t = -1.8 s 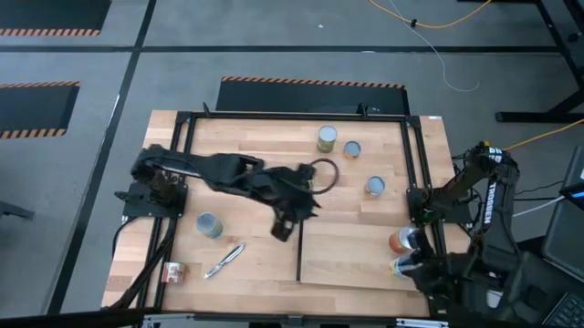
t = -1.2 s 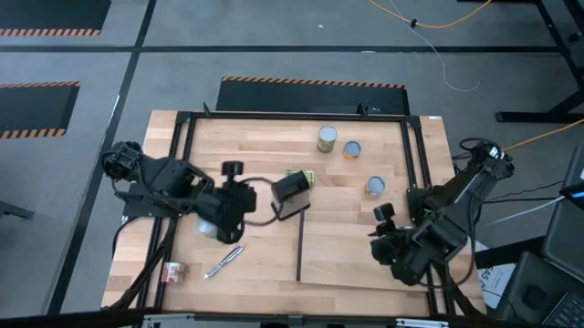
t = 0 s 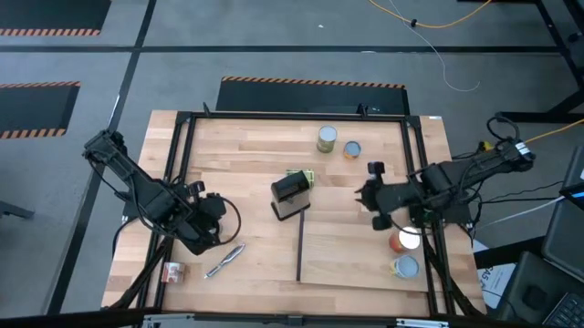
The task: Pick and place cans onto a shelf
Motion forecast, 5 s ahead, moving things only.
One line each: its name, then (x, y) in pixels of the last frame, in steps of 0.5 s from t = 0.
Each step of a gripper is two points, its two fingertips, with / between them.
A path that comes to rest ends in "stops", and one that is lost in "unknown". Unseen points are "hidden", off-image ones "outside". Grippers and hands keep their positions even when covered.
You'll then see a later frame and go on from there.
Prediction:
robot's right gripper: (356, 199)/(355, 193) (336, 186)/(336, 180) (330, 178)/(331, 174) (321, 185)/(322, 180) (316, 188)/(317, 184) (314, 190)/(315, 185) (313, 190)/(314, 186) (309, 189)/(310, 185) (306, 190)/(307, 186) stops

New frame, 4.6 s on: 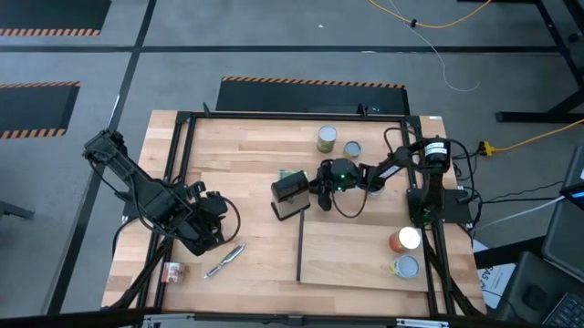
robot's right gripper: (305, 191)/(306, 186) (304, 190)/(304, 186) (304, 188)/(304, 187) (304, 188)/(304, 188) (309, 186)/(309, 185) (311, 181)/(311, 179) (311, 180)/(313, 172) (308, 174)/(311, 166) (307, 173)/(309, 165) (303, 175)/(305, 167) (297, 174)/(298, 168)

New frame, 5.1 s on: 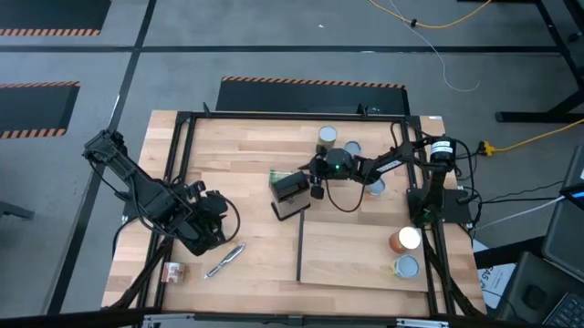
robot's left gripper: (225, 210)/(227, 215) (231, 192)/(233, 197) (245, 180)/(246, 185) (258, 171)/(259, 174) (270, 175)/(272, 178) (270, 174)/(272, 177) (273, 177)/(274, 181) stops
robot's right gripper: (297, 174)/(298, 169) (299, 173)/(299, 173) (299, 173)/(299, 173) (298, 175)/(298, 174) (296, 179)/(296, 179) (291, 175)/(291, 175) (283, 175)/(283, 175) (284, 177)/(284, 177) (284, 175)/(284, 175) (285, 169)/(285, 162) (291, 168)/(291, 161)

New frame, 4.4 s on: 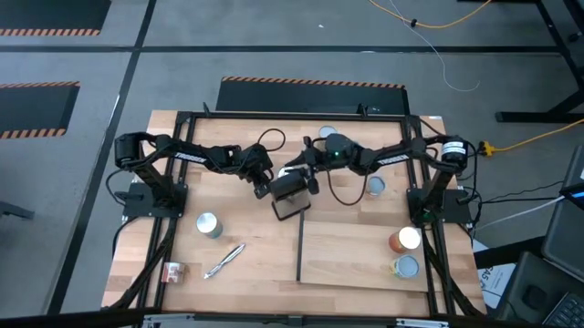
green-labelled can: (287, 179) (287, 179) (287, 179) (287, 179) (287, 179) (287, 179) (287, 179) (292, 177) (297, 176) stops
robot's left gripper: (269, 179)/(271, 183) (269, 179)/(271, 183) (277, 165)/(279, 168) (278, 157)/(280, 160) (273, 150)/(276, 153) (267, 150)/(269, 153) (267, 157)/(269, 160) (273, 169)/(274, 173) (289, 170)/(290, 174) (288, 169)/(289, 173) (283, 171)/(284, 175)
robot's right gripper: (285, 170)/(284, 166) (290, 168)/(290, 161) (297, 163)/(297, 156) (301, 157)/(302, 151) (305, 161)/(305, 155) (306, 158)/(307, 152) (307, 155)/(308, 149) (316, 149)/(318, 143) (318, 157)/(319, 151) (317, 166)/(317, 160) (315, 173)/(313, 166)

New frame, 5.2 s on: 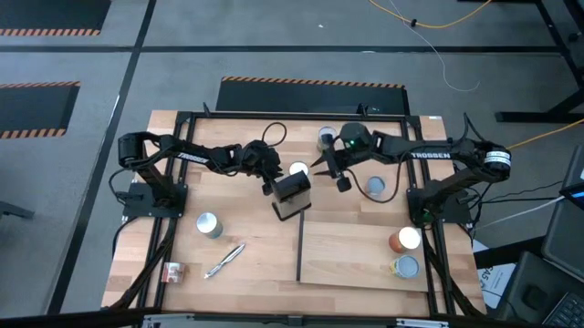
green-labelled can: (298, 174) (298, 174) (298, 174) (300, 173) (302, 171) (312, 176) (333, 190) (353, 205) (364, 216) (368, 226) (372, 235)
robot's right gripper: (313, 174)/(311, 167) (308, 178)/(306, 170) (306, 181)/(303, 175) (304, 180)/(303, 177) (304, 179)/(304, 178) (308, 169)/(308, 169) (332, 160)/(332, 159) (362, 192)/(362, 192) (371, 226)/(371, 226) (377, 239)/(377, 239) (376, 244)/(376, 244)

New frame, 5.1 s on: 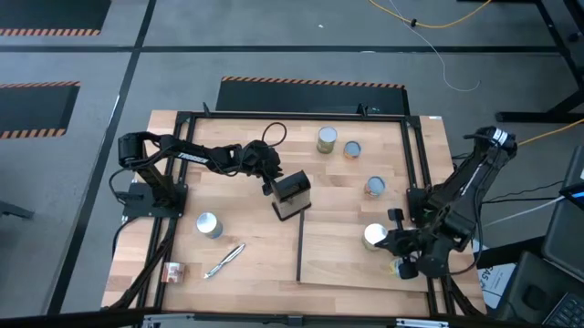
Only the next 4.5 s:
robot's left gripper: (283, 171)/(284, 175) (283, 171)/(284, 175) (283, 171)/(284, 175) (283, 171)/(284, 175) (283, 171)/(284, 175) (283, 171)/(284, 175) (283, 171)/(284, 175) (283, 171)/(284, 175) (285, 158)/(286, 162) (280, 150)/(281, 154)
robot's right gripper: (375, 245)/(375, 245) (375, 246)/(375, 245) (378, 249)/(378, 248) (378, 249)/(378, 247) (378, 248)/(378, 246) (379, 252)/(377, 244) (380, 253)/(379, 245) (375, 225)/(376, 217) (378, 202)/(381, 195) (380, 201)/(381, 193)

